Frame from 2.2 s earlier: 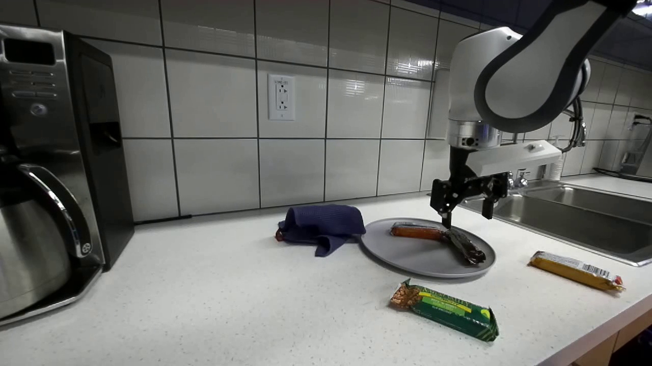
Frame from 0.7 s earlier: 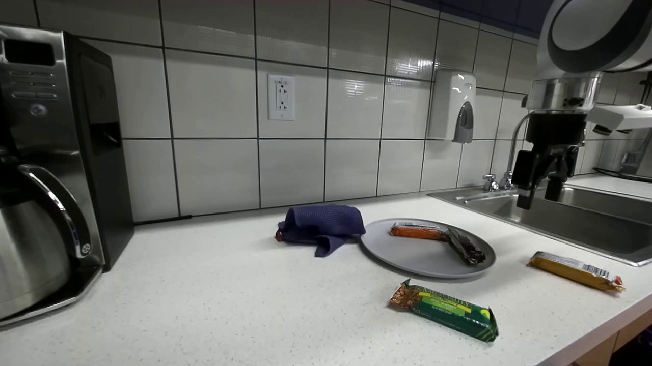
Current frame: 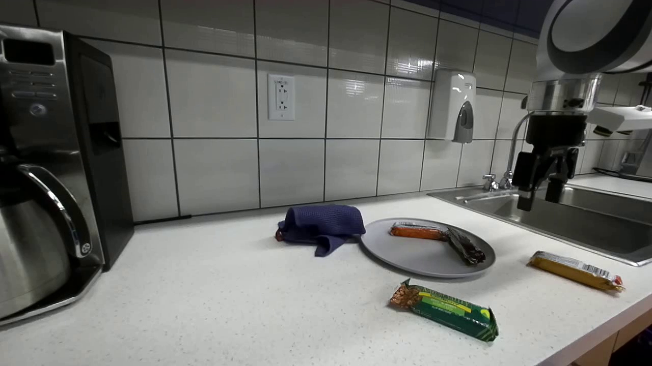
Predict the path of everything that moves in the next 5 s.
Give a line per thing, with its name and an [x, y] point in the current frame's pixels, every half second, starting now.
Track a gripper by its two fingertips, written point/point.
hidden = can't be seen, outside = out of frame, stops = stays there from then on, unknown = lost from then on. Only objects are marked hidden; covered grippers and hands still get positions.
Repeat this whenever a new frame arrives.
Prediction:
yellow snack bar: [577, 271] [577, 271] [577, 271] [576, 271] [576, 271] [576, 271] [565, 262] [548, 247] [519, 236] [489, 230] [470, 232]
gripper: [549, 201]/[527, 210] [560, 219]/[539, 229] [569, 231]/[550, 242] [577, 243]/[558, 255] [579, 257]/[560, 270] [576, 266]/[565, 274] [572, 264]/[563, 270] [549, 244]/[542, 250] [518, 232]/[511, 238] [489, 225]/[480, 230] [467, 229]/[455, 233]

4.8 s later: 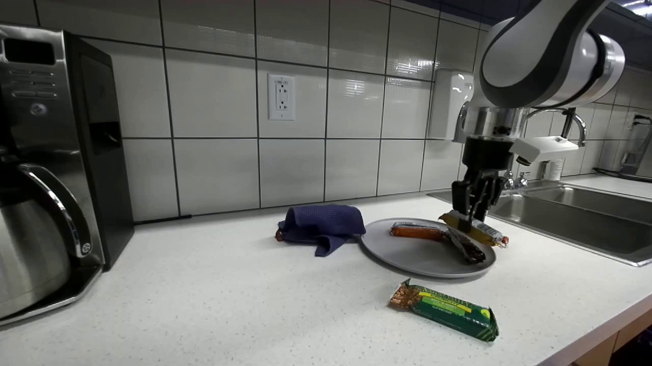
yellow snack bar: [474, 229] [464, 237] [455, 245] [448, 250] stops
gripper: [475, 226]/[465, 231] [455, 230]/[442, 234] [452, 240]/[437, 243] [453, 243]/[433, 248] [451, 227]/[420, 233] [447, 214]/[422, 220] [469, 217]/[456, 226] [481, 223]/[473, 234] [482, 223]/[474, 234] [474, 233]/[469, 247] [472, 255]/[470, 278]

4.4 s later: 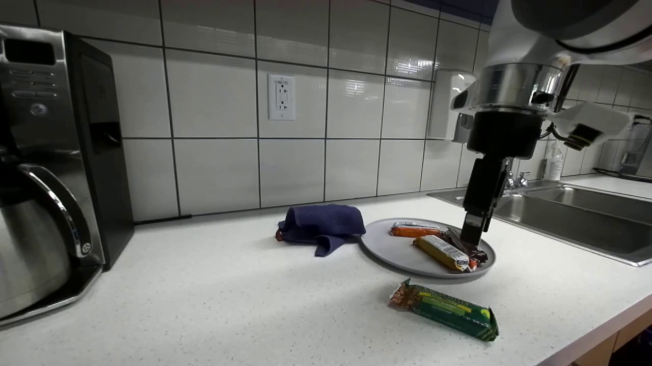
green granola bar: [445, 309] [445, 309] [445, 309] [445, 309] [445, 309] [445, 309] [446, 309] [441, 300] [434, 282] [432, 251] [429, 241]
gripper: [477, 229]/[471, 243] [471, 250]/[469, 271] [466, 271]/[463, 299] [447, 282]/[441, 312] [438, 288]/[428, 317] [438, 288]/[428, 318] [436, 297]/[429, 318] [434, 301]/[429, 315] [424, 276]/[418, 287] [428, 244]/[420, 252] [429, 235]/[419, 242]

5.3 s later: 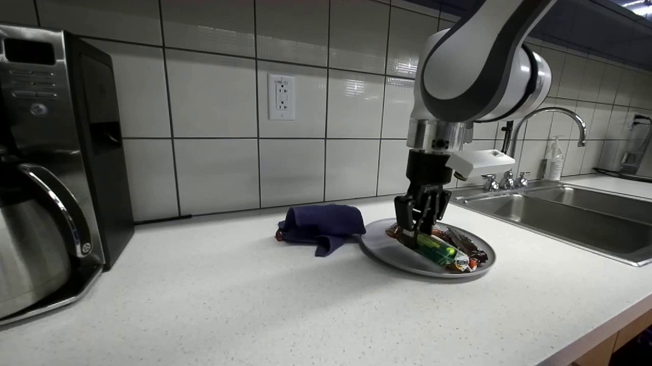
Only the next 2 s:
green granola bar: [422, 245] [409, 254] stops
gripper: [422, 242]/[411, 247] [416, 241]/[398, 249] [412, 228]/[386, 239] [426, 213]/[401, 224] [453, 201]/[428, 211]

